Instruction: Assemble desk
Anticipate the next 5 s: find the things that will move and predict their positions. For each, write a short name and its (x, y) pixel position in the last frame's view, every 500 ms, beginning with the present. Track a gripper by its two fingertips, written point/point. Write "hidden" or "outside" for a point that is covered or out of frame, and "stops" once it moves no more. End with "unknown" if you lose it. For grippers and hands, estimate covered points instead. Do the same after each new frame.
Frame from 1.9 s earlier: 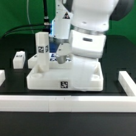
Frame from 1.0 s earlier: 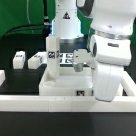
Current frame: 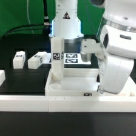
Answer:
gripper: (101, 91)/(100, 85) (84, 74)/(84, 62) (68, 74)/(71, 62) (58, 70)/(75, 63) (54, 66)/(78, 64) (23, 62)/(50, 61) (11, 60)/(36, 60) (9, 63)/(33, 62) (8, 58)/(29, 59) (8, 58)/(28, 58) (11, 53)/(28, 54)

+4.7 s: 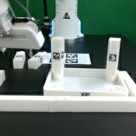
white desk top with two legs: (86, 84) (86, 84) (86, 84) (86, 84) (86, 84) (87, 84) (89, 85) stops
gripper: (8, 54)/(27, 55) (12, 53)/(29, 54) (15, 53)/(31, 55) (16, 55)/(32, 57) (23, 53)/(39, 56) (26, 54)/(42, 57) (26, 57)/(43, 60) (26, 57)/(42, 60) (26, 57)/(42, 60) (25, 56)/(41, 59) (24, 56)/(40, 59)

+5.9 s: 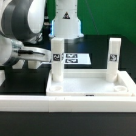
gripper: (23, 57)/(39, 58) (22, 56)/(38, 56) (22, 56)/(38, 56) (21, 56)/(38, 56) (21, 54)/(37, 55) (25, 48)/(41, 50) (26, 52)/(42, 54) (27, 55)/(44, 56) (27, 55)/(44, 57) (27, 59)/(43, 61) (28, 60)/(43, 62)

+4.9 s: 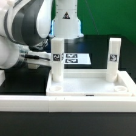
white desk leg: (37, 60) (38, 60) (36, 53) (33, 45) (29, 38) (29, 32) (27, 31) (24, 33) (40, 42) (43, 45) (73, 47)
gripper: (28, 60)/(43, 62) (32, 60)/(39, 61) (31, 56)/(38, 56) (27, 42)/(35, 42) (21, 42)/(29, 42) (24, 25)/(33, 24) (21, 28)/(30, 27) (16, 26)/(26, 25) (31, 34)/(44, 33) (36, 37)/(48, 36) (73, 39)/(86, 38)

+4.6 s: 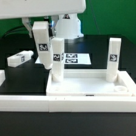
white desk leg: (43, 45) (81, 48) (90, 48) (105, 51) (120, 55) (123, 58) (127, 62) (126, 63) (125, 64) (125, 68) (123, 69)
gripper: (39, 38)/(51, 37) (75, 40)/(88, 39) (87, 38)/(100, 37) (99, 41)/(112, 40) (113, 45)/(126, 44) (120, 49)/(132, 49) (121, 52)/(134, 52) (120, 53)/(133, 53) (120, 54)/(132, 54) (120, 59)/(133, 58) (118, 60)/(130, 60)

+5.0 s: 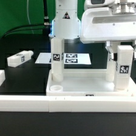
gripper: (118, 60)/(130, 60) (112, 59)/outside (108, 41)/outside (107, 43)/(135, 42) (106, 44)/(135, 43) (110, 48)/outside (111, 55)/outside (119, 55)/(131, 55) (116, 55)/(129, 56) (118, 54)/(127, 56) (115, 53)/(133, 58)

